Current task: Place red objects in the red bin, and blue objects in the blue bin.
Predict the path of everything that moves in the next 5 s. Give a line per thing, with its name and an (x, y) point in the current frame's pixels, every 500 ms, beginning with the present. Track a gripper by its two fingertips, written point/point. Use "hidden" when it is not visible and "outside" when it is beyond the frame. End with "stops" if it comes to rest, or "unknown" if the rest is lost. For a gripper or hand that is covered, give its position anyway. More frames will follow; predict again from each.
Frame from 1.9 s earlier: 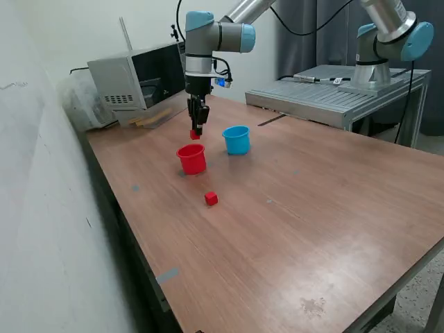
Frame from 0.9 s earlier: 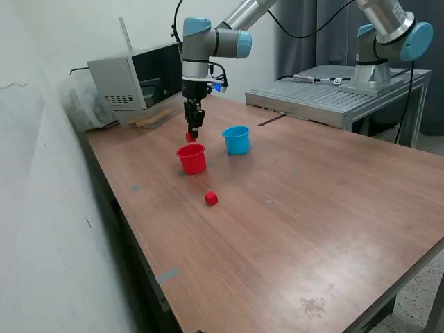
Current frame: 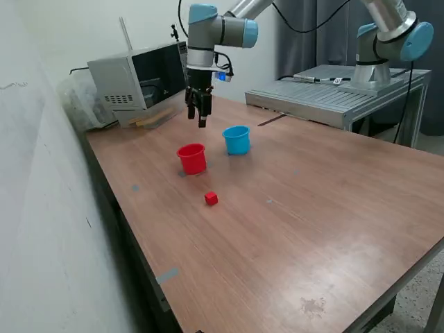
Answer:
gripper: (192, 118)/(202, 126) (216, 85)/(233, 91) (241, 58)/(264, 61) (251, 62)/(280, 64) (241, 120)/(269, 128) (219, 156)/(240, 166) (215, 168)/(234, 180) (216, 180)/(235, 193) (211, 187)/(230, 201) (205, 188)/(223, 201) (204, 190)/(221, 203)

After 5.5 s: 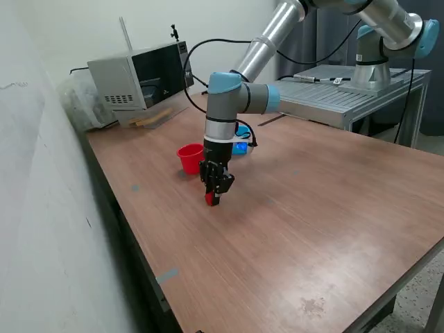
red cube: (211, 199) (208, 189) (199, 138) (188, 121) (188, 122) (190, 129) hidden hidden hidden hidden hidden
gripper: (213, 201)/(213, 201) (210, 190)/(210, 190) (201, 142)/(201, 142) (189, 123)/(189, 123) (189, 123)/(189, 123) (191, 133)/(191, 133) (191, 135)/(191, 135) (187, 128)/(198, 136) (197, 106)/(210, 113) (237, 43)/(256, 46) outside

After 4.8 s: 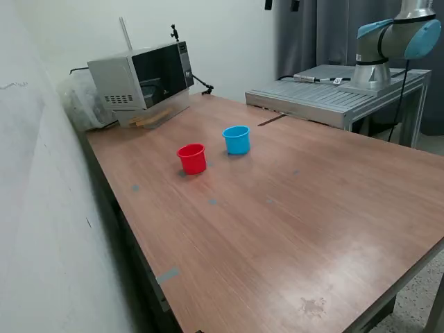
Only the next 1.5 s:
gripper: (269, 10)/(293, 12) outside outside outside

